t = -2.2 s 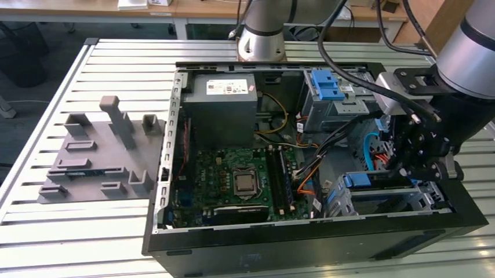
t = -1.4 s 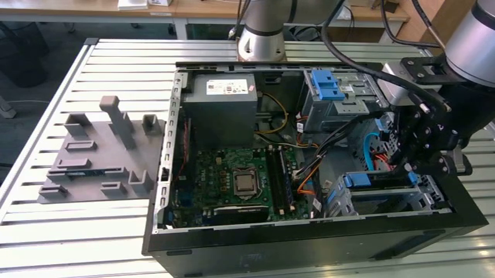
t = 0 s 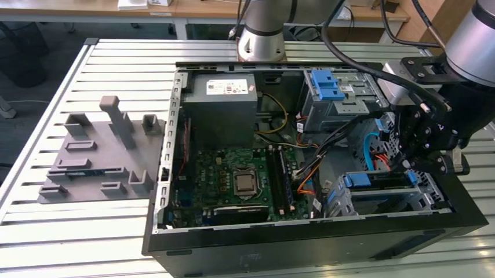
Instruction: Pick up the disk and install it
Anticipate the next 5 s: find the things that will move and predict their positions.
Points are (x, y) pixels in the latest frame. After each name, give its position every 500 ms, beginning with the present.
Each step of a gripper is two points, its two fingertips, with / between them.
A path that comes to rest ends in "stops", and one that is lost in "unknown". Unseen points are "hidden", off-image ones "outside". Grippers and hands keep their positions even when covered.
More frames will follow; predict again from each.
gripper: (398, 168)/(398, 168) (396, 168)/(396, 168) (396, 168)/(396, 168) (397, 166)/(398, 166) (396, 165)/(397, 165) (393, 164)/(393, 164) (397, 158)/(397, 158) (398, 152)/(399, 152) (398, 147)/(398, 147) (398, 142)/(398, 143) (398, 141)/(398, 142)

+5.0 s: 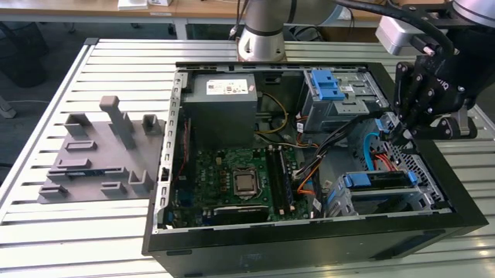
gripper: (398, 141)/(398, 142) (397, 141)/(397, 141) (394, 141)/(394, 141) (393, 138)/(393, 138) (392, 135)/(393, 135) (391, 133)/(391, 134) (391, 133)/(391, 134) (390, 132)/(392, 136) (389, 130)/(392, 137) (386, 130)/(391, 138) (384, 131)/(389, 139)

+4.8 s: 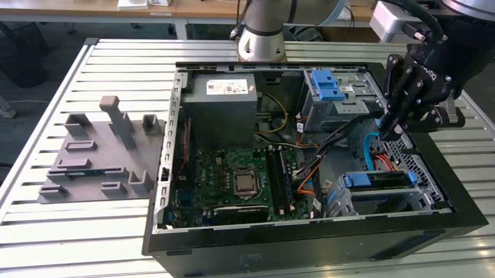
gripper: (385, 131)/(389, 138) (384, 130)/(388, 138) (383, 129)/(387, 136) (382, 129)/(386, 136) (382, 132)/(386, 140) (383, 138)/(388, 145) (382, 142)/(387, 149) (382, 144)/(386, 150) stops

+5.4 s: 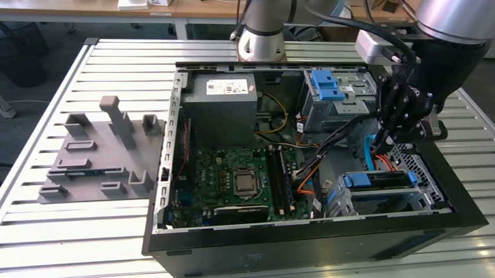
gripper: (381, 146)/(382, 149) (380, 146)/(381, 149) (378, 143)/(379, 146) (379, 147)/(381, 151) (380, 151)/(382, 154) (381, 151)/(382, 154) (380, 151)/(382, 154) (380, 156)/(382, 159) (381, 159)/(383, 162) (382, 162)/(384, 165) (383, 164)/(385, 168)

